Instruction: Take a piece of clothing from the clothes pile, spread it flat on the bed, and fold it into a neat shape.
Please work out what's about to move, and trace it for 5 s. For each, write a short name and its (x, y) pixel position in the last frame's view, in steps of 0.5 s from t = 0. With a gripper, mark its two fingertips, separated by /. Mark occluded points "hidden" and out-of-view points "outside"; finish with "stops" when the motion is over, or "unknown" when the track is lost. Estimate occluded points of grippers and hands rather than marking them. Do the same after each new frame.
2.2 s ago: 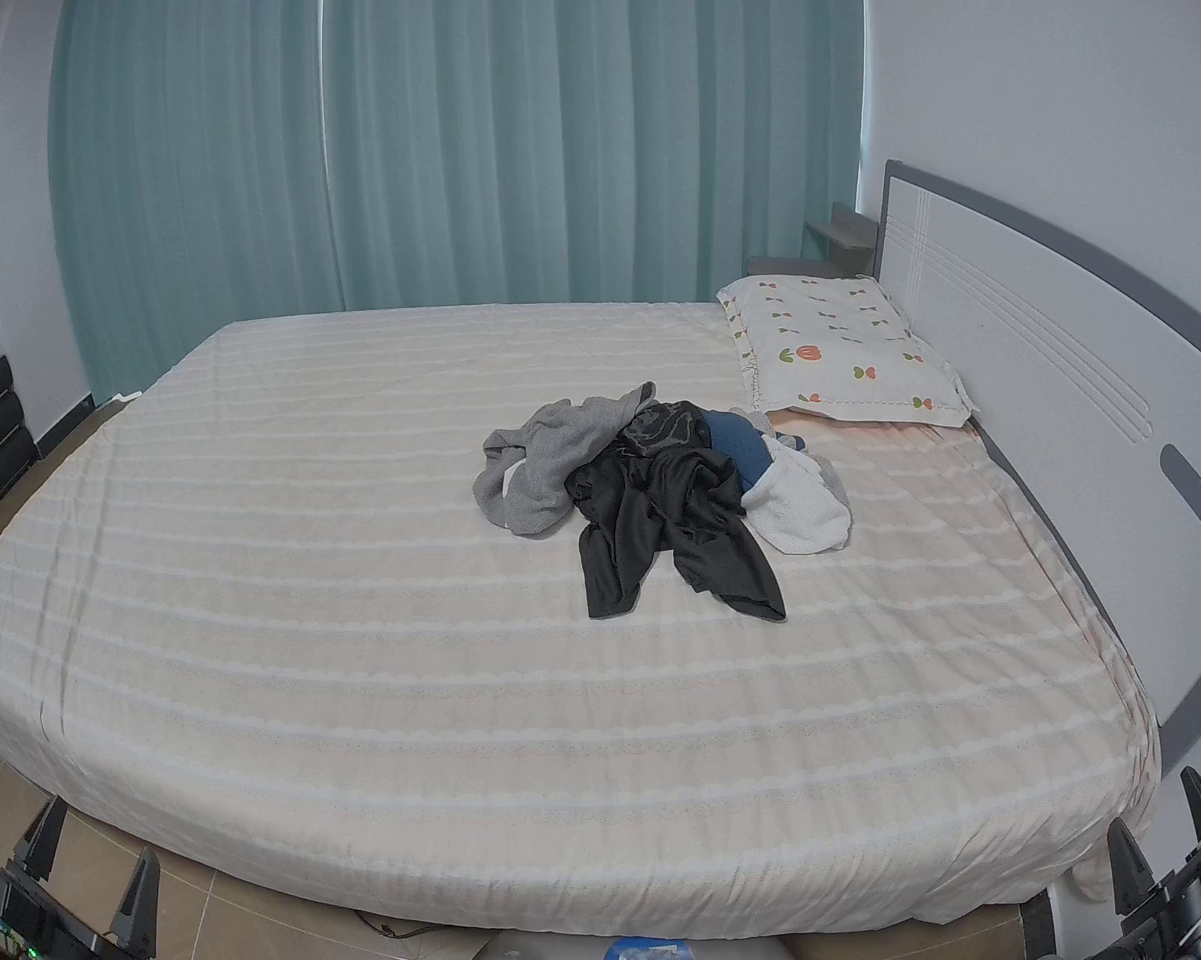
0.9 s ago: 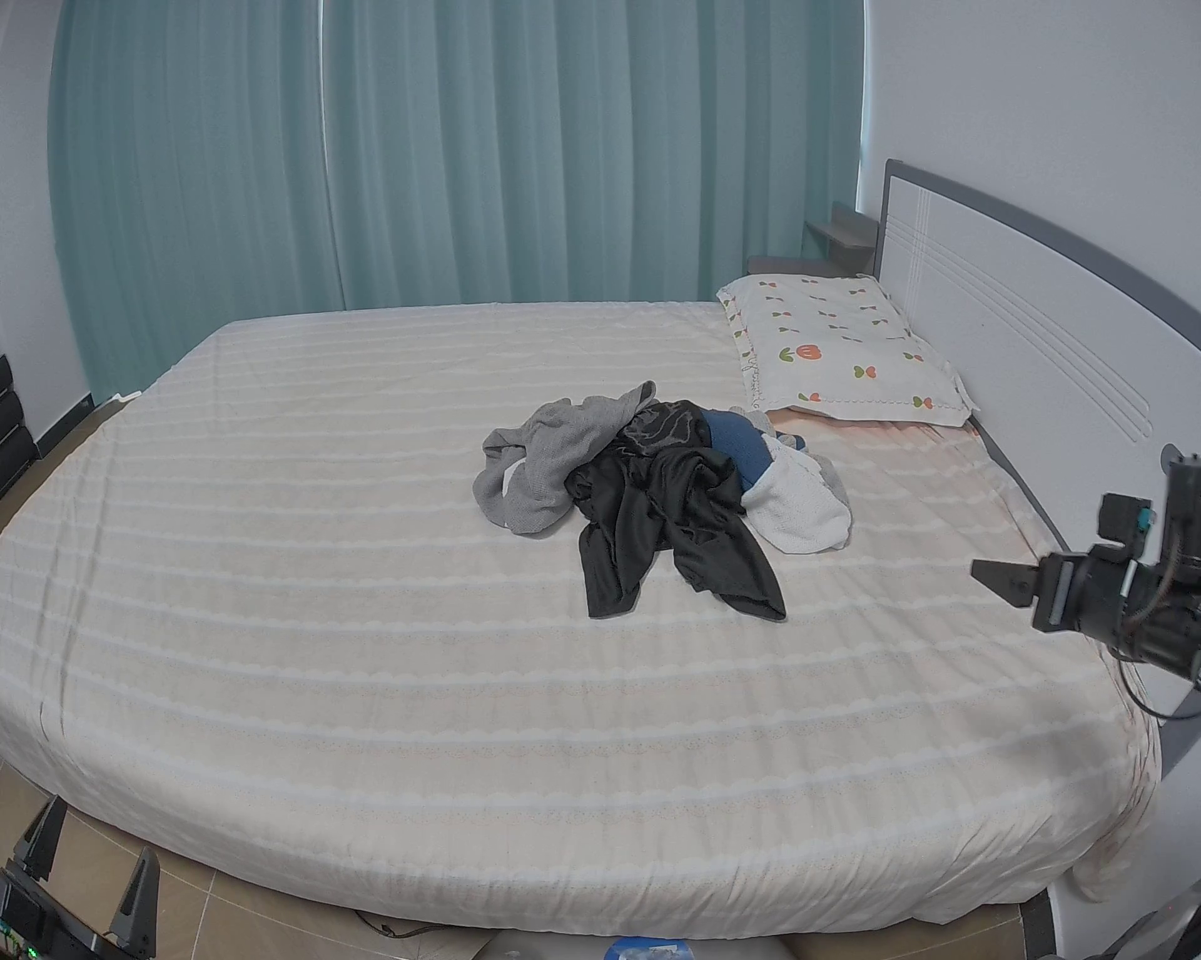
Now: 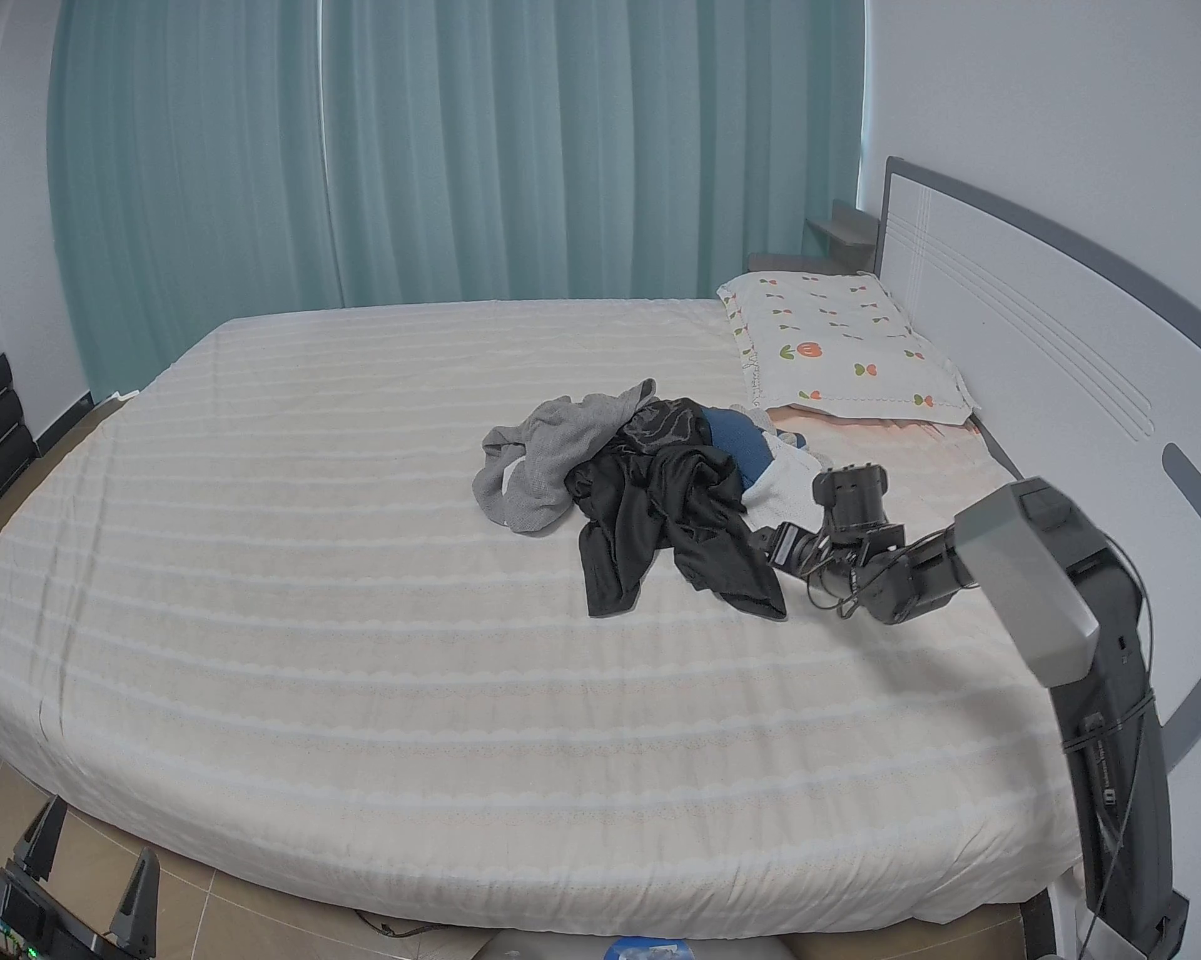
black T-shirt: (672, 523) (671, 523) (670, 523) (673, 539) (679, 553) (698, 555) (713, 549) (717, 541) (711, 522) (701, 491) (700, 477)
robot's left gripper: (64, 801)/(150, 852) (64, 801)/(150, 852) (64, 801)/(150, 852) (64, 801)/(150, 852) (64, 801)/(150, 852) (63, 798)/(153, 854) (11, 752)/(79, 796) (59, 640)/(135, 668) (281, 632)/(380, 656) (496, 647)/(595, 653) (566, 599)/(655, 591)
robot's right gripper: (749, 539)/(810, 569) (724, 563)/(782, 591) (753, 566)/(758, 568) (758, 575)/(762, 578) (737, 531)/(741, 535) (783, 434)/(785, 440) (805, 408)/(807, 414) (807, 390)/(809, 396) (784, 337)/(787, 343) (747, 233)/(751, 240) (740, 205)/(744, 213)

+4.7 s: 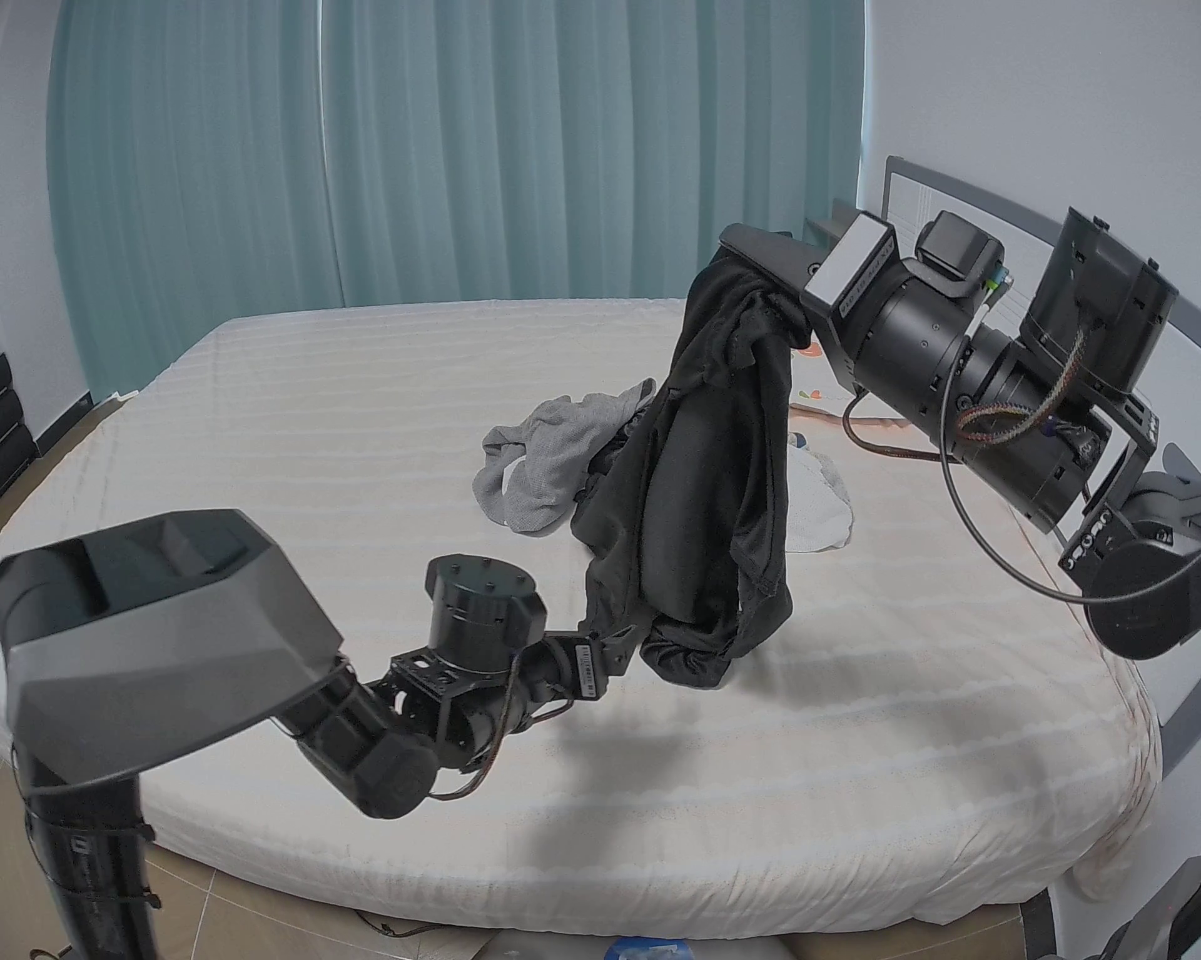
black T-shirt: (696, 480) (702, 474) (721, 467) (718, 563) (709, 527) (689, 525) (656, 633) (649, 671) (649, 663) (649, 648) (654, 636)
robot's left gripper: (541, 627)/(636, 626) (560, 599)/(646, 589) (573, 600)/(580, 599) (545, 587)/(551, 585) (526, 459)/(533, 455) (503, 384)/(508, 379) (530, 523)/(534, 518) (534, 588)/(538, 582) (534, 613)/(538, 608) stops
robot's right gripper: (739, 216)/(743, 223) (755, 193)/(759, 200) (809, 181)/(812, 189) (798, 330)/(802, 336) (835, 238)/(837, 244) (844, 291)/(847, 297) (774, 523)/(777, 526) (769, 578)/(773, 582) (763, 596)/(767, 599) (764, 594)/(767, 597) (767, 581)/(771, 585)

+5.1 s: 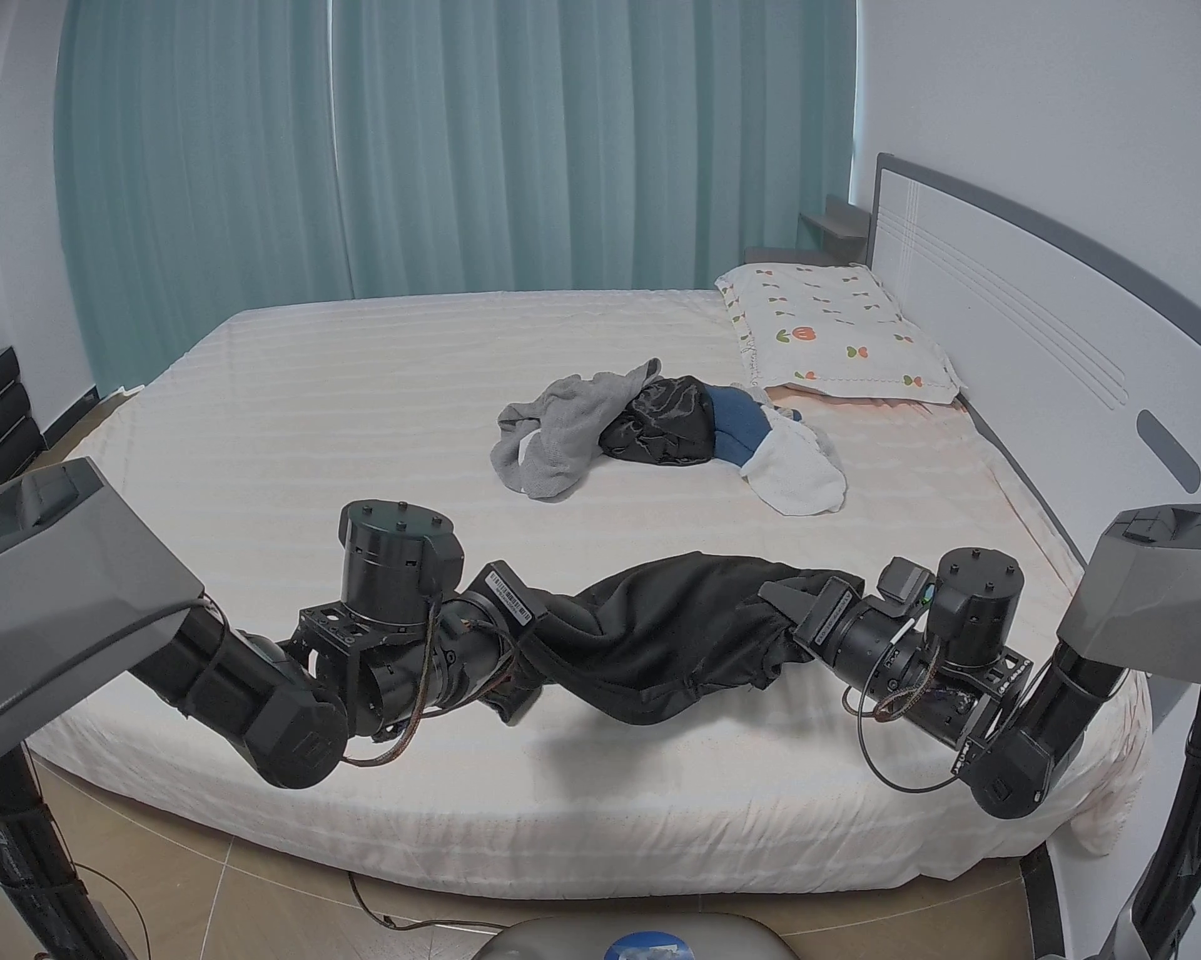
black T-shirt: (657, 636) (673, 636) (684, 641) (692, 644) (700, 647) (695, 648) (697, 661) (710, 602) (725, 524) (740, 447) (733, 496)
robot's left gripper: (534, 611)/(538, 606) (529, 598)/(534, 593) (527, 593)/(532, 588) (525, 590)/(530, 585) (525, 590)/(529, 585) (503, 580)/(507, 575) (488, 593)/(492, 588) (459, 606)/(463, 601) (403, 548)/(407, 542) (369, 345)/(373, 337) (443, 354)/(447, 347)
robot's right gripper: (770, 578)/(773, 581) (779, 560)/(783, 564) (779, 550)/(783, 554) (780, 539)/(784, 543) (781, 531)/(785, 535) (777, 517)/(780, 521) (800, 522)/(804, 526) (865, 512)/(869, 516) (1003, 387)/(1005, 393) (1119, 84)/(1122, 92) (979, 146)/(983, 152)

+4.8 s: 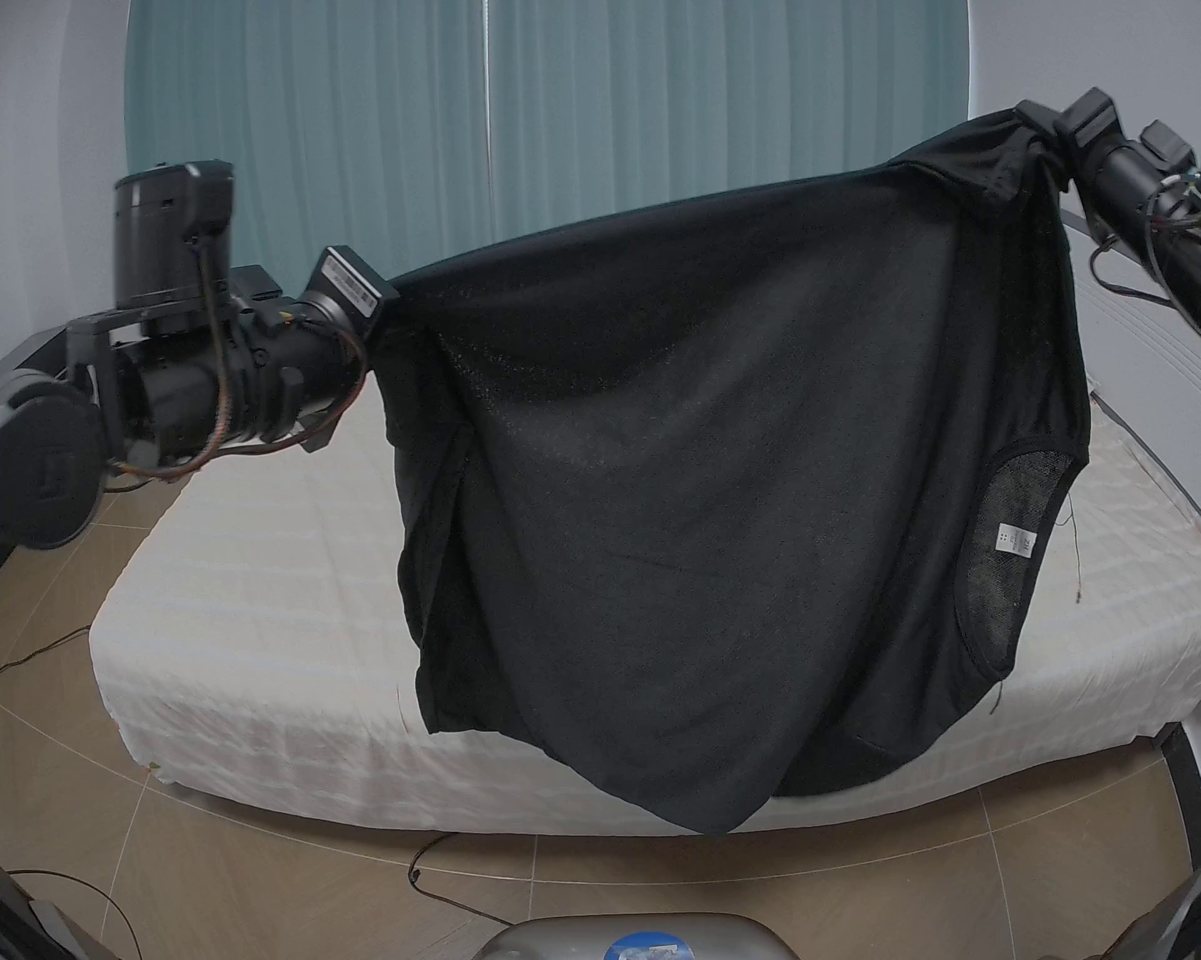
black T-shirt: (736, 474) (727, 540) (716, 603) (700, 656) (694, 679) (693, 684) (692, 686) (692, 686) (692, 686) (697, 681) (705, 670)
robot's left gripper: (419, 341)/(424, 334) (464, 387)/(468, 382) (487, 470)/(491, 466) (484, 535)/(502, 514) (438, 578)/(492, 525) (422, 582)/(474, 529) (425, 623)/(475, 563) (408, 635)/(453, 566) stops
robot's right gripper: (1013, 117)/(1017, 124) (931, 206)/(935, 211) (875, 299)/(879, 303) (822, 413)/(849, 438) (835, 452)/(882, 493) (844, 447)/(885, 493) (826, 509)/(865, 560) (807, 511)/(844, 568) (811, 527)/(830, 555) (839, 465)/(841, 468) (830, 447)/(836, 456)

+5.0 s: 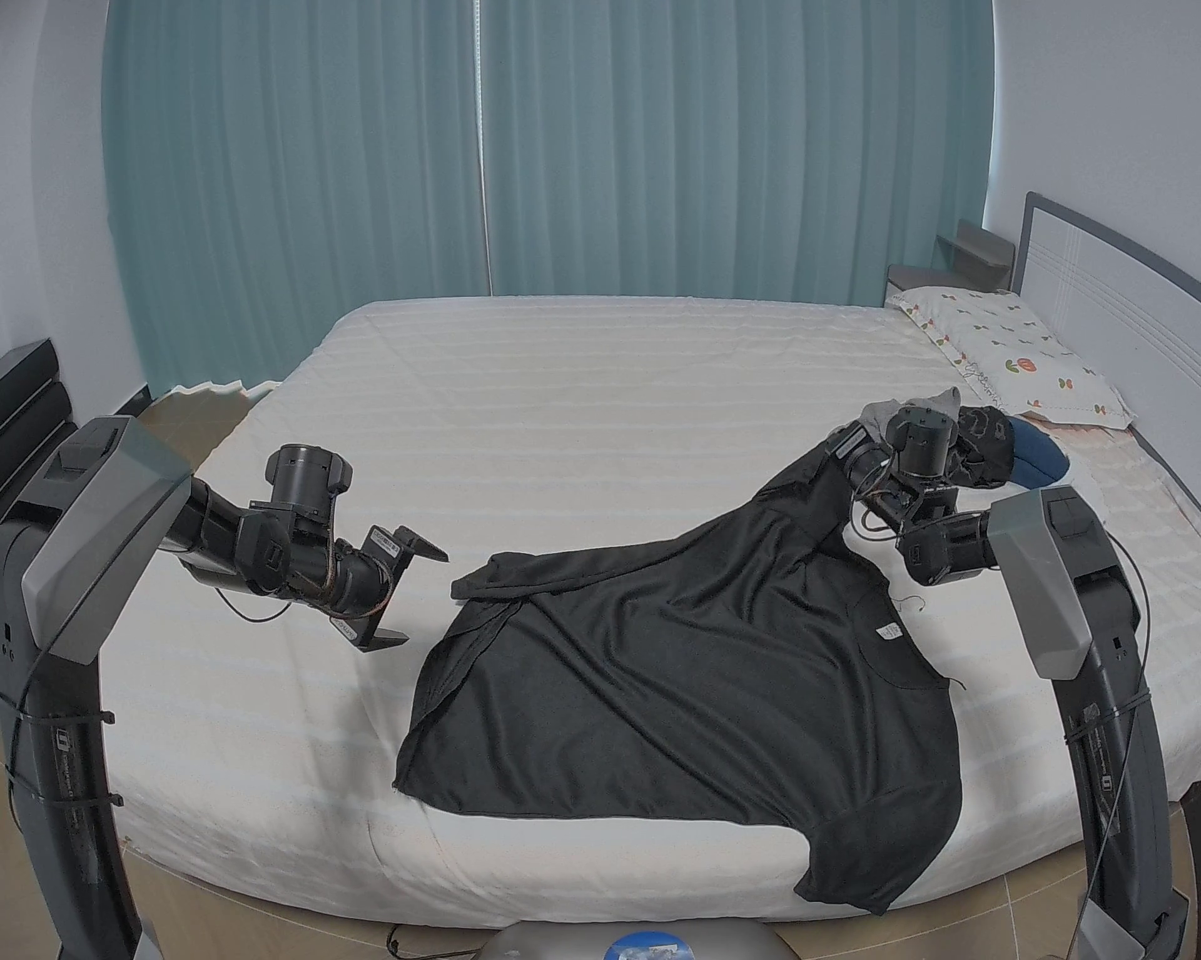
black T-shirt: (706, 669) (700, 679) (700, 679) (700, 679) (695, 673) (679, 662) stops
robot's left gripper: (406, 637)/(445, 562) (410, 624)/(451, 553) (443, 598)/(490, 536) (447, 613)/(499, 559) (468, 539)/(471, 536) (412, 470)/(414, 466) (411, 491)/(414, 488) (409, 497)/(412, 494) (401, 501)/(404, 498) (401, 504)/(404, 501) (378, 546)/(422, 492)
robot's right gripper: (832, 442)/(837, 447) (821, 478)/(860, 525) (869, 496)/(901, 556) (885, 492)/(912, 558) (880, 507)/(909, 571) (871, 522)/(902, 579) (872, 536)/(910, 583) (855, 554)/(879, 579) (885, 521)/(887, 524) (888, 512)/(893, 518) (882, 505)/(920, 550)

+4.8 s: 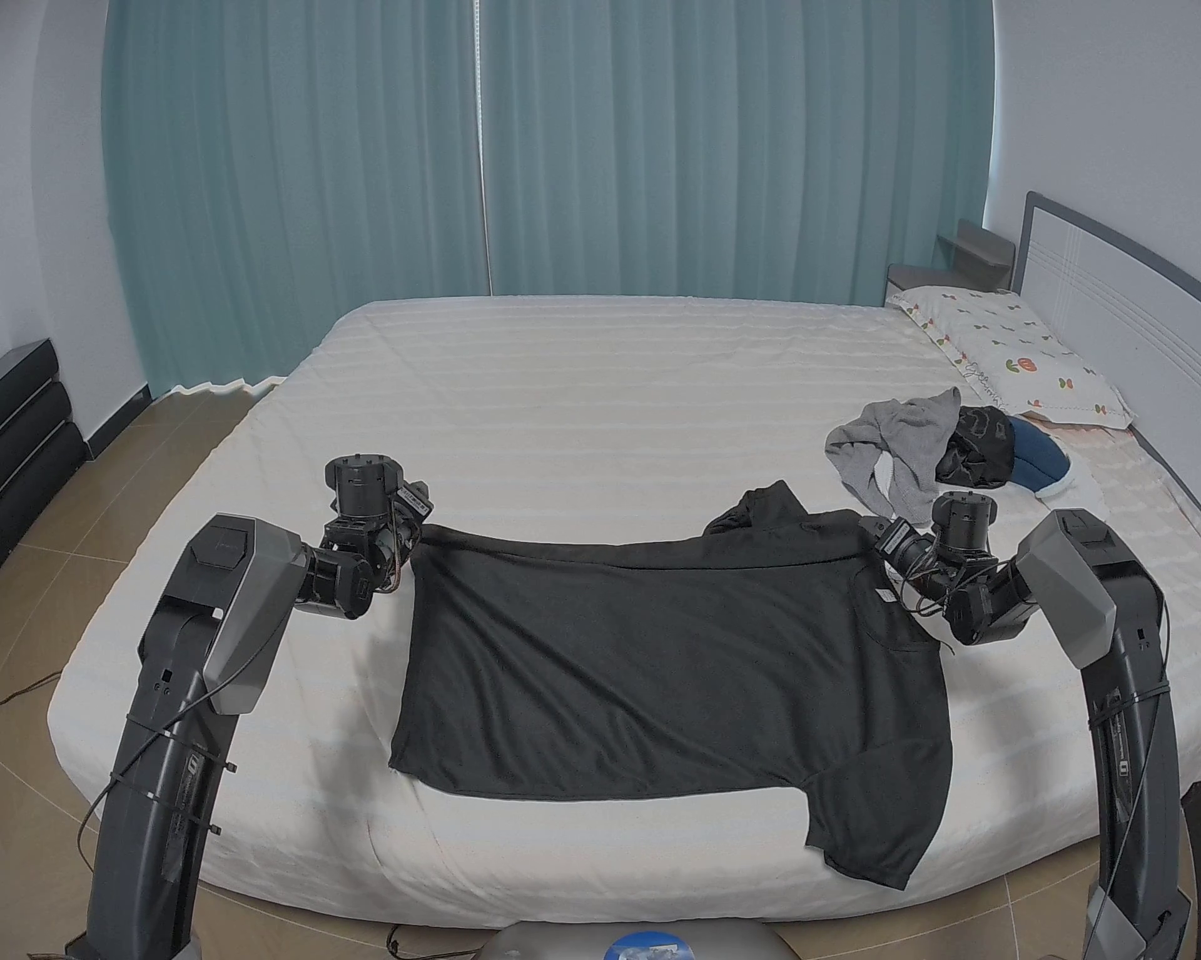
black T-shirt: (687, 662) (687, 662) (686, 658) (685, 636) (678, 617) (651, 620) (646, 606) stops
robot's left gripper: (386, 535)/(424, 489) (369, 569)/(414, 514) (368, 653)/(417, 588) (388, 736)/(442, 664) (408, 757)/(456, 677) (408, 761)/(458, 681) (378, 753)/(427, 676) (379, 708)/(428, 639) (369, 689)/(410, 638) (367, 684)/(370, 679) (358, 682)/(361, 678)
robot's right gripper: (869, 514)/(908, 556) (899, 513)/(935, 561) (925, 568)/(959, 627) (935, 611)/(967, 671) (923, 636)/(958, 694) (915, 644)/(951, 701) (902, 665)/(940, 719) (894, 669)/(933, 722) (892, 670)/(930, 723) (858, 684)/(900, 733) (837, 693)/(871, 725)

